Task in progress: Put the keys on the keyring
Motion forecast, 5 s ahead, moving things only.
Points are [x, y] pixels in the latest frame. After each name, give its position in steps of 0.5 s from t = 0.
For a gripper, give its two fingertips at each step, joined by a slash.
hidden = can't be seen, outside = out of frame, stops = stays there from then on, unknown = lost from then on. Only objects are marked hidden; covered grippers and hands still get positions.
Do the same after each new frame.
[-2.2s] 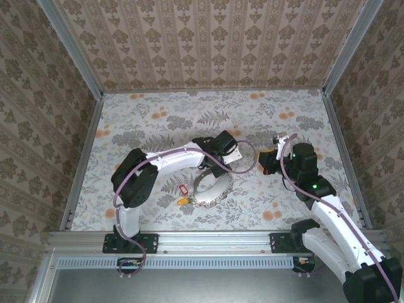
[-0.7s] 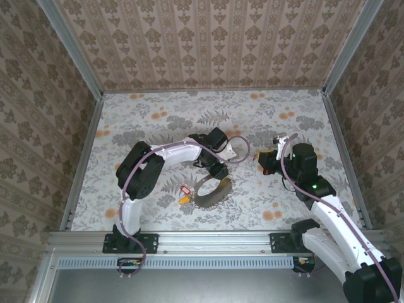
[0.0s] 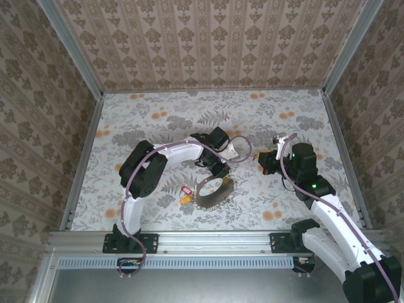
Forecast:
key with red tag: [255, 158] [255, 158] [255, 159] [255, 159] [254, 163] [252, 169] [250, 176] [250, 178] stops
robot's left gripper: [225, 175]/[225, 175] [216, 167]/[216, 167] [215, 166]/[218, 170] [219, 169]/[222, 172] [219, 173]/[221, 175] [219, 175]/[221, 179] [212, 172]/[215, 176] [211, 168]/[214, 171] [219, 175]/[222, 178] [219, 177]/[221, 179] [223, 178]/[224, 179]
robot's right gripper: [258, 152]/[258, 152] [258, 153]/[258, 153] [258, 153]/[259, 153] [258, 154]/[258, 154] [257, 155]/[257, 155] [255, 165]/[255, 165] [254, 178]/[254, 178] [243, 172]/[255, 172] stops

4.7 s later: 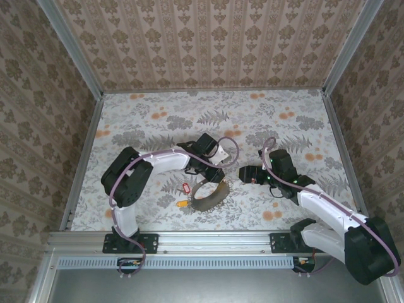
metal keyring plate with small rings: [210, 194] [210, 194] [210, 195] [208, 194] [206, 190] [204, 183] [204, 181] [204, 180] stops
key with red tag: [186, 188] [186, 188] [186, 188] [186, 189] hidden hidden hidden hidden [209, 183] hidden hidden
key with yellow tag: [184, 203] [183, 204] [183, 204] [182, 204] [183, 198] [186, 189] hidden hidden hidden hidden hidden
robot's left gripper: [220, 178]/[222, 179] [223, 178]/[224, 179] [222, 180]/[224, 181] [222, 180]/[222, 180] [214, 167]/[214, 167] [209, 167]/[209, 167] [209, 165]/[209, 165] [209, 161]/[209, 161] stops
robot's right gripper: [240, 171]/[257, 171] [241, 171]/[257, 171] [241, 171]/[257, 171] [242, 171]/[258, 171] [235, 168]/[243, 161] [217, 164]/[218, 158] [210, 172]/[211, 171] [210, 183]/[210, 182] [219, 159]/[220, 158] [209, 165]/[210, 165] [210, 162]/[210, 161]

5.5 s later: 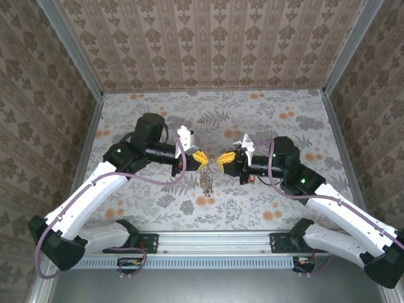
metal keyring plate with small rings: [206, 178] [212, 176] [211, 178] [211, 178] [210, 176] [209, 178] [210, 176] [211, 176] [210, 176] [209, 173] [208, 170]
key with red tag: hidden [211, 174] hidden [215, 181] [216, 173] [210, 175] [207, 177] [204, 179] hidden hidden hidden
robot's left gripper: [208, 162]/[208, 162] [209, 161]/[209, 161] [211, 163]/[211, 163] [210, 165]/[210, 165] [209, 160]/[209, 160] [209, 161]/[209, 161] [208, 161]/[208, 161] [207, 161]/[207, 161] [208, 162]/[208, 162] [206, 157]/[206, 162] [201, 156]/[201, 163]
robot's right gripper: [216, 162]/[217, 161] [211, 165]/[212, 164] [216, 157]/[216, 156] [219, 160]/[220, 156] [214, 166]/[215, 162] [211, 165]/[211, 162] [212, 164]/[213, 158] [210, 165]/[211, 158] [209, 162]/[209, 161] [213, 160]/[213, 159] [213, 153]/[213, 153]

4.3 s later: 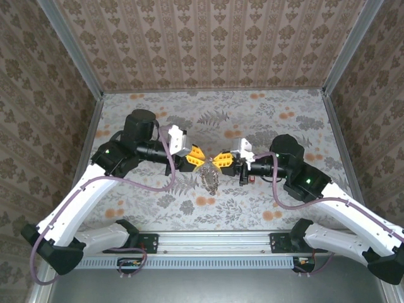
metal keyring plate with small rings: [209, 175] [208, 171] [208, 171] [210, 173] [208, 172] [208, 174] [216, 174] [208, 177] [211, 182] [215, 180] [215, 179]
key with red tag: hidden hidden hidden [213, 172] [208, 177] [204, 179] [217, 171] [215, 176] hidden hidden hidden
robot's left gripper: [204, 159]/[204, 163] [205, 156]/[205, 162] [202, 154]/[202, 161] [207, 153]/[207, 159] [209, 153]/[208, 159] [208, 156]/[208, 156] [213, 161]/[213, 161] [210, 166]/[210, 166] [210, 168]/[210, 168] [210, 166]/[210, 168] [212, 160]/[212, 165]
robot's right gripper: [213, 162]/[213, 162] [213, 157]/[213, 156] [213, 153]/[213, 152] [213, 155]/[213, 154] [212, 154]/[212, 154] [211, 156]/[212, 153] [221, 164]/[224, 155] [216, 167]/[217, 161] [212, 170]/[212, 165] [213, 166]/[214, 165] [213, 160]/[213, 160]

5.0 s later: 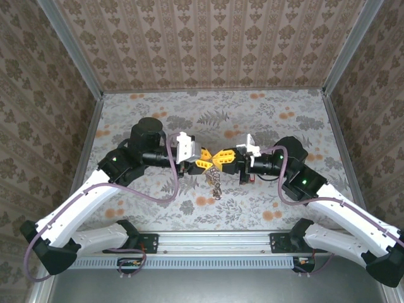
metal keyring plate with small rings: [215, 179] [215, 179] [216, 179] [214, 181] [216, 174] [219, 171] [218, 173] [214, 175] [210, 178] [207, 179] [204, 181]
key with red tag: hidden hidden hidden hidden [222, 170] [219, 177] [212, 184] [202, 182] [194, 181] hidden hidden
key with yellow tag: [210, 181] [211, 184] [212, 187] hidden hidden hidden hidden hidden [194, 187] [192, 192] [189, 197]
robot's left gripper: [212, 161]/[212, 165] [211, 161]/[211, 161] [211, 165]/[211, 165] [211, 168]/[211, 168] [210, 162]/[210, 165] [214, 154]/[214, 160] [209, 151]/[209, 159] [210, 150]/[210, 158] [212, 155]/[212, 155] [215, 159]/[215, 159] [212, 166]/[212, 166]
robot's right gripper: [213, 160]/[213, 159] [215, 164]/[216, 155] [216, 167]/[217, 161] [214, 167]/[215, 164] [217, 161]/[217, 160] [219, 152]/[219, 151] [218, 151]/[218, 150] [215, 154]/[215, 153] [215, 155]/[215, 153] [220, 163]/[222, 153] [216, 169]/[217, 164]

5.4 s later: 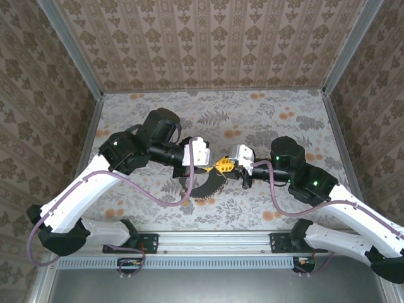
metal keyring plate with small rings: [202, 182] [201, 182] [200, 182] [201, 182] [204, 182] [207, 180] [211, 174] [214, 168] [216, 156] [216, 148] [214, 167]
key with red tag: hidden hidden hidden hidden hidden hidden hidden [199, 179] [199, 162] [200, 154] [198, 162]
robot's left gripper: [212, 167]/[212, 167] [210, 163]/[210, 166] [212, 158]/[212, 166] [212, 160]/[212, 162] [213, 160]/[213, 163] [214, 163]/[214, 163] [216, 162]/[216, 162] [215, 160]/[215, 160] [217, 153]/[217, 153] [218, 150]/[218, 150] [219, 158]/[219, 158]
robot's right gripper: [217, 166]/[217, 165] [220, 165]/[220, 164] [218, 163]/[218, 163] [218, 162]/[218, 162] [219, 162]/[219, 161] [218, 161]/[218, 160] [221, 169]/[227, 153] [223, 161]/[224, 160] [223, 159]/[224, 158] [222, 159]/[223, 158] [215, 175]/[219, 166]

